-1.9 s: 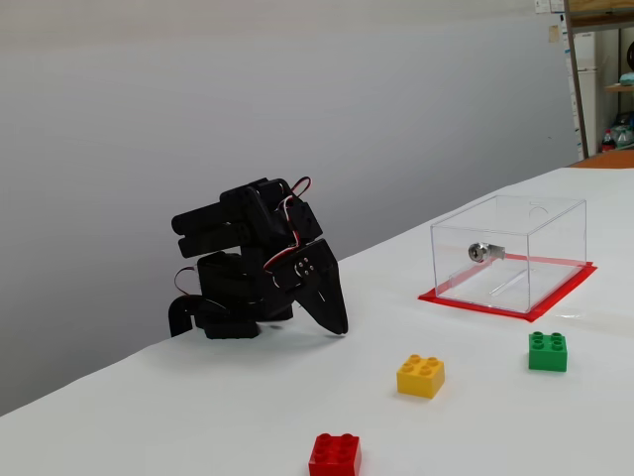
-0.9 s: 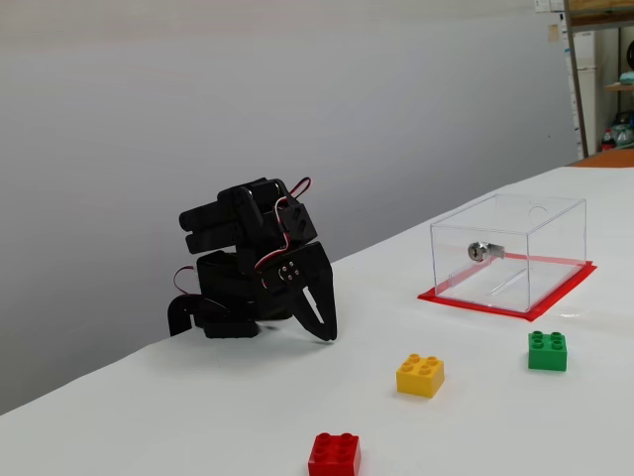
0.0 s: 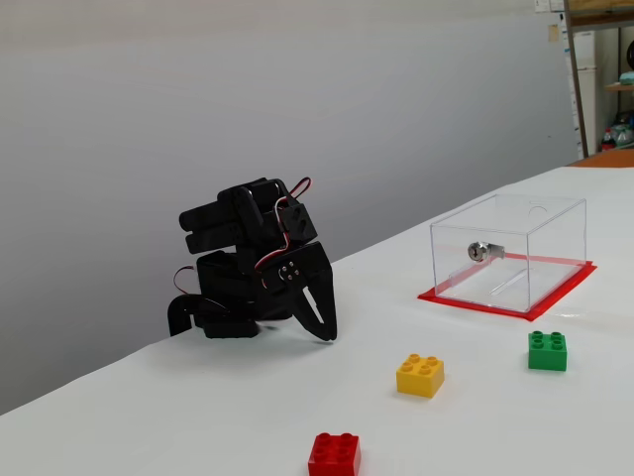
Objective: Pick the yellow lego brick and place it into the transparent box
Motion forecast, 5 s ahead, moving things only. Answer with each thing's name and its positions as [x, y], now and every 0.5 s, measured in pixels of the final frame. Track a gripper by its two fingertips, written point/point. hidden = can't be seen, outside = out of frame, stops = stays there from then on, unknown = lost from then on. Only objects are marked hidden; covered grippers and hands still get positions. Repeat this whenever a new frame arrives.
gripper: [329, 339]/[329, 339] [329, 339]/[329, 339] [329, 339]/[329, 339] [329, 340]/[328, 340] [354, 327]/[354, 327] [358, 307]/[358, 307] [370, 265]/[370, 265] [384, 242]/[384, 242] [343, 268]/[320, 275] [368, 316]/[345, 324] [419, 343]/[399, 353]

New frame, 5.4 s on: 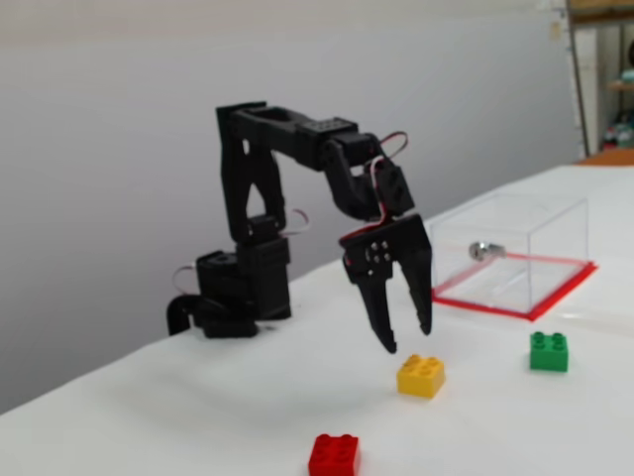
yellow lego brick: [420, 376] [420, 376] [420, 376] [420, 376] [420, 376] [420, 376] [421, 376] [424, 374] [427, 363] [427, 323] [424, 270]
gripper: [425, 339]/[404, 349] [420, 342]/[399, 352] [418, 341]/[407, 349] [402, 364]/[389, 374] [406, 364]/[375, 383] [437, 357]/[407, 376] [434, 369]/[409, 390] [430, 372]/[404, 392] [437, 371]/[425, 381] [443, 334]/[431, 343] [435, 273]/[423, 280]

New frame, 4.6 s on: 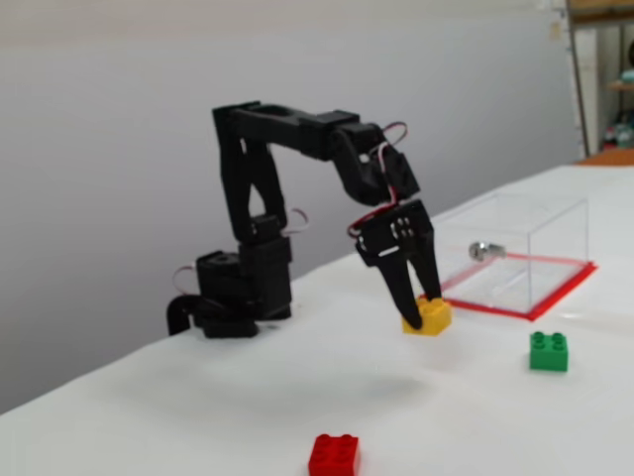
yellow lego brick: [427, 315] [424, 258] [446, 220] [491, 206] [503, 191] [505, 181] [517, 187] [528, 184] [530, 211] [532, 237] [534, 259]
gripper: [439, 319]/[426, 327] [431, 257]/[419, 264] [452, 213]/[442, 219] [509, 206]/[506, 214] [510, 186]/[511, 193] [512, 168]/[516, 175] [520, 182]/[524, 189] [530, 172]/[535, 179] [525, 176]/[535, 190] [525, 177]/[532, 187] [499, 172]/[499, 172]

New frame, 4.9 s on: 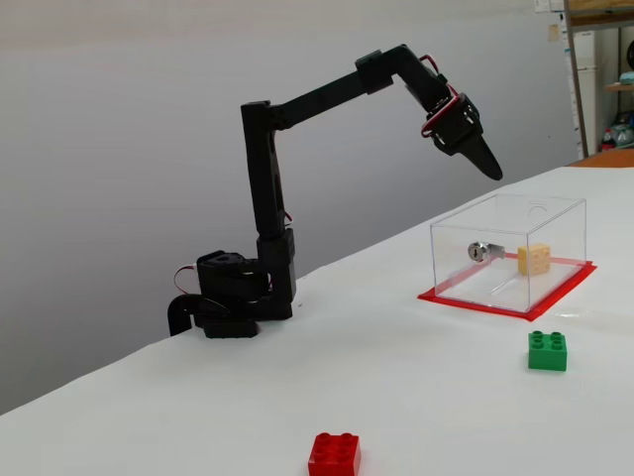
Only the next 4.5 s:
gripper: [506, 175]/[506, 175] [466, 184]/[466, 184] [419, 239]/[419, 239] [390, 287]/[390, 287] [371, 306]/[371, 306] [375, 320]/[375, 320] [375, 322]/[375, 322] [368, 327]/[367, 327] [352, 330]/[352, 330] [352, 330]/[352, 330]

